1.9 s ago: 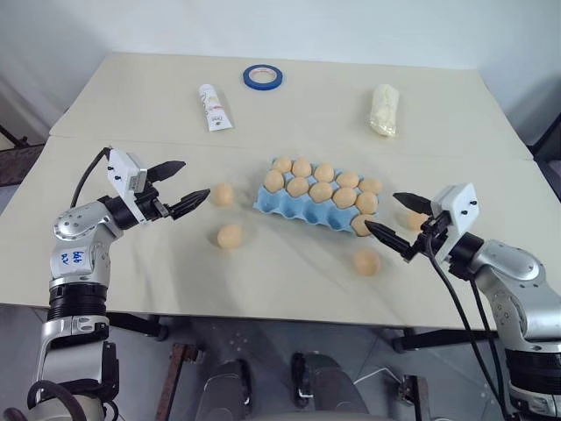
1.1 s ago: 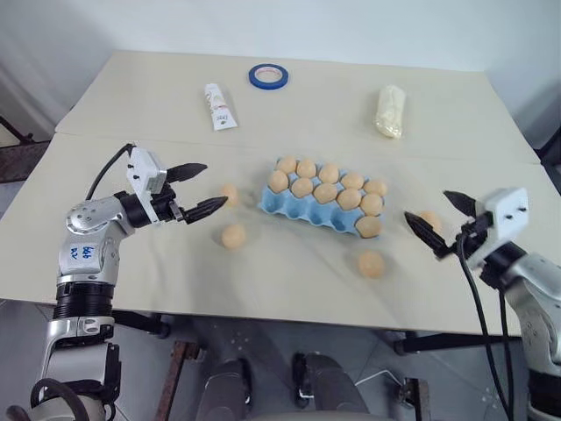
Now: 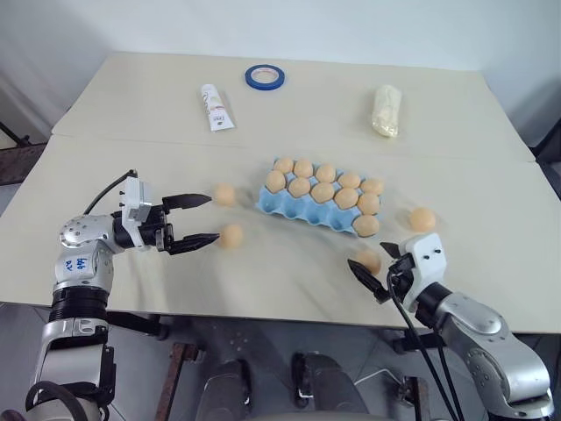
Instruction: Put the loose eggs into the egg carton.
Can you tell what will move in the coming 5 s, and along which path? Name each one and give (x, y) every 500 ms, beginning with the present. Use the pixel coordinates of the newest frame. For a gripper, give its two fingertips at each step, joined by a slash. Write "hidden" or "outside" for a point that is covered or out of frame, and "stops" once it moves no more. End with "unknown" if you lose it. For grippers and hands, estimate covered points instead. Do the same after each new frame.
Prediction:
brown egg: (368, 261) (373, 259) (360, 204) (337, 211) (342, 217) (340, 216) (339, 216) (338, 216) (333, 215) hidden hidden
brown egg: (422, 220) (421, 219) (421, 219) (419, 218) (424, 221) (421, 219) (420, 218) (419, 218) (394, 197) (317, 194) (311, 206)
left gripper: (212, 198)/(220, 235) (210, 193)/(220, 230) (213, 190)/(224, 228) (207, 188)/(219, 225) (203, 191)/(215, 228) (188, 191)/(204, 226) (182, 188)/(198, 224) stops
right gripper: (380, 243)/(347, 259) (368, 246)/(352, 254) (353, 189)/(334, 200) (339, 189)/(315, 203) (401, 198)/(369, 219) (453, 230)/(420, 249) (440, 205)/(405, 218) (426, 208)/(397, 214) (402, 187)/(374, 195) (327, 182)/(299, 192) (313, 182)/(284, 203)

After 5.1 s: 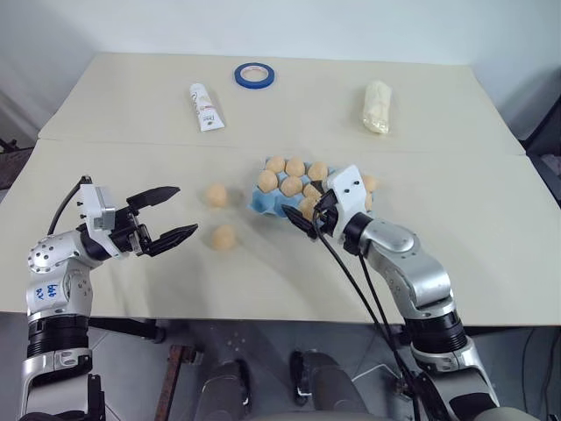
brown egg: (224, 237) (224, 238) (225, 238) (229, 238) (231, 238) (232, 232) (228, 205) (259, 170) (295, 188) (293, 206) (291, 207)
left gripper: (181, 189)/(199, 225) (163, 196)/(185, 227) (130, 210)/(159, 238) (170, 207)/(198, 236) (220, 218)/(245, 239) (232, 219)/(248, 234) (228, 192)/(244, 209) (261, 157)/(273, 177) (295, 174)/(309, 194) (302, 175)/(314, 204) (268, 133)/(286, 169)
right gripper: (310, 182)/(281, 205) (365, 206)/(344, 238) (394, 223)/(378, 254) (394, 216)/(376, 248) (391, 216)/(372, 248) (391, 215)/(371, 247) (392, 214)/(372, 245) (391, 212)/(371, 244) (401, 220)/(379, 252) (409, 214)/(385, 246) (408, 210)/(384, 241)

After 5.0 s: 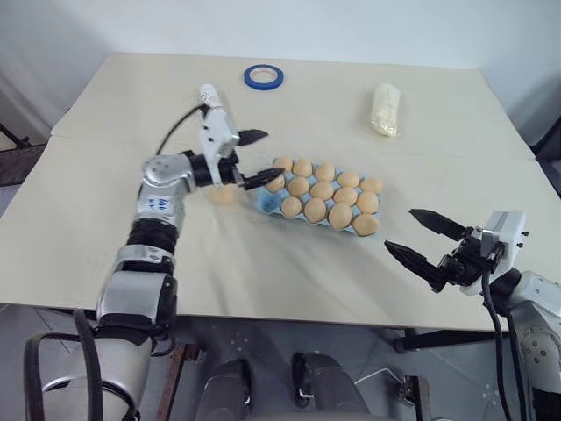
brown egg: (224, 194) (225, 194) (227, 194) (225, 195) (223, 193) (230, 189) (261, 182) (267, 195) stops
left gripper: (268, 133)/(286, 169) (162, 178)/(191, 202) (170, 172)/(200, 195) (202, 165)/(229, 185) (218, 175)/(242, 191) (231, 179)/(249, 191) (269, 168)/(282, 187) (272, 170)/(290, 194) (238, 156)/(256, 186) (178, 193)/(198, 221) (178, 195)/(197, 225)
right gripper: (408, 210)/(384, 241) (401, 209)/(380, 240) (393, 205)/(374, 237) (388, 204)/(368, 236) (394, 210)/(373, 241) (396, 208)/(374, 239) (396, 208)/(374, 238) (398, 212)/(375, 240) (398, 212)/(375, 241) (396, 210)/(376, 240) (394, 206)/(373, 237)

